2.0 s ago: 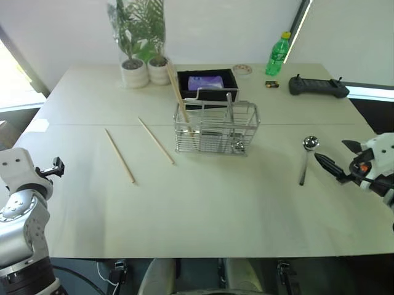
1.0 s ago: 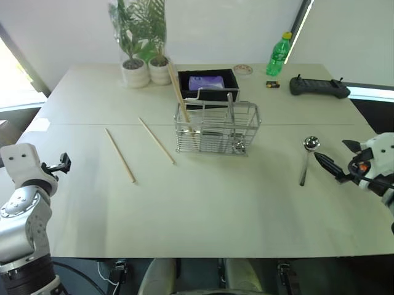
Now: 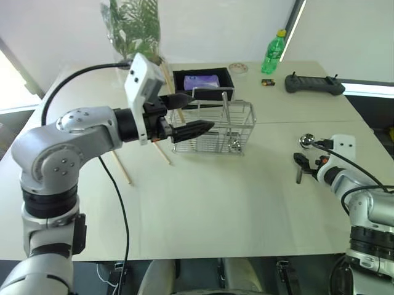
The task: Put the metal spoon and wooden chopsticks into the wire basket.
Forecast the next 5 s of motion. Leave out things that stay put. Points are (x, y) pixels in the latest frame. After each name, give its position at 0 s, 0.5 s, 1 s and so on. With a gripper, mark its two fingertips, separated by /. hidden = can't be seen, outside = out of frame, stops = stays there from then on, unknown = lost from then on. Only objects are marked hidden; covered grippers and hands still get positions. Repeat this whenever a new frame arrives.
metal spoon: (304, 157) (303, 156) (302, 156) (303, 156) (307, 155) (270, 57) (238, 60) (233, 114) (220, 127) (224, 127) (233, 127)
left gripper: (195, 98)/(215, 124) (201, 97)/(220, 125) (204, 99)/(223, 127) (206, 95)/(226, 123) (205, 93)/(226, 121) (181, 98)/(200, 125) (167, 97)/(188, 123) (169, 96)/(190, 120) (137, 74)/(163, 87) (88, 113)/(117, 112) (97, 133)/(122, 133)
right gripper: (294, 154)/(318, 147) (294, 149)/(315, 140) (293, 147)/(312, 142) (300, 152)/(308, 147) (302, 151)/(307, 147) (268, 52)/(273, 50) (233, 54)/(238, 52) (213, 76)/(237, 69) (247, 44)/(273, 20) (243, 110)/(258, 82) (239, 116)/(256, 92)

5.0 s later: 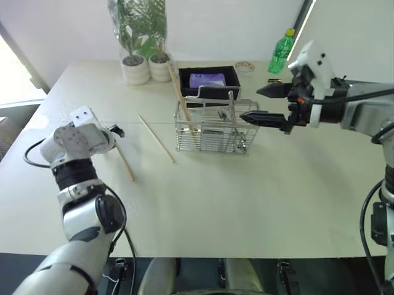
wooden chopstick: (119, 154) (118, 155) (119, 154) (122, 152) (113, 129) (126, 52) (188, 49) (191, 90) (191, 94) (197, 93) (196, 93)
left gripper: (97, 133)/(122, 133) (98, 133)/(125, 127) (101, 135)/(123, 128) (108, 136)/(115, 134) (97, 109)/(101, 108) (109, 17)/(113, 16) (195, 2)/(199, 3) (201, 28)/(222, 37) (147, 24)/(176, 22) (105, 103)/(131, 96) (130, 125)/(155, 120)
right gripper: (239, 116)/(256, 92) (237, 114)/(257, 92) (238, 110)/(259, 91) (240, 112)/(261, 91) (241, 113)/(261, 93) (249, 119)/(269, 97) (252, 121)/(273, 101) (257, 118)/(281, 100) (255, 120)/(277, 103) (254, 123)/(275, 104) (250, 122)/(272, 105)

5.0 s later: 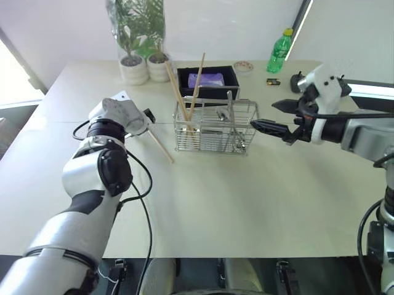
wooden chopstick: (156, 139) (157, 139) (157, 139) (156, 140) (161, 138) (160, 139) (159, 139) (159, 139) (159, 139) (158, 139) (161, 129)
left gripper: (130, 125)/(155, 120) (138, 126)/(153, 123) (144, 126)/(148, 125) (137, 127)/(155, 120) (148, 127)/(153, 125) (148, 127)/(153, 125) (129, 116)/(153, 111) (143, 124)/(165, 120) (146, 126)/(160, 123) (149, 127)/(153, 126) (152, 117)/(156, 115)
right gripper: (250, 122)/(272, 105) (250, 120)/(273, 102) (249, 119)/(272, 102) (249, 119)/(272, 102) (247, 116)/(271, 100) (247, 115)/(272, 98) (247, 112)/(271, 96) (248, 112)/(272, 97) (250, 117)/(274, 102) (252, 126)/(276, 110) (254, 131)/(277, 114)

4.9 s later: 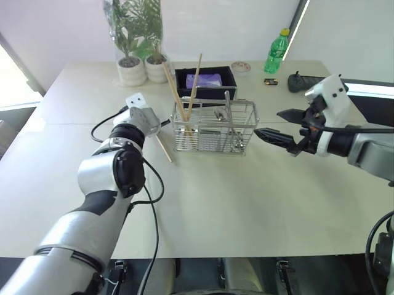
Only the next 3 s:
wooden chopstick: (158, 139) (170, 87) (181, 36) (185, 35) (183, 60) (181, 85) (180, 96)
left gripper: (149, 127)/(153, 126) (164, 74)/(168, 73) (178, 21)/(184, 21) (184, 5)/(192, 7) (178, 18)/(194, 26) (173, 30)/(196, 45) (163, 53)/(183, 78)
right gripper: (254, 130)/(276, 114) (256, 132)/(278, 115) (258, 133)/(281, 117) (260, 135)/(283, 118) (264, 134)/(287, 116) (268, 133)/(291, 113) (277, 131)/(300, 110)

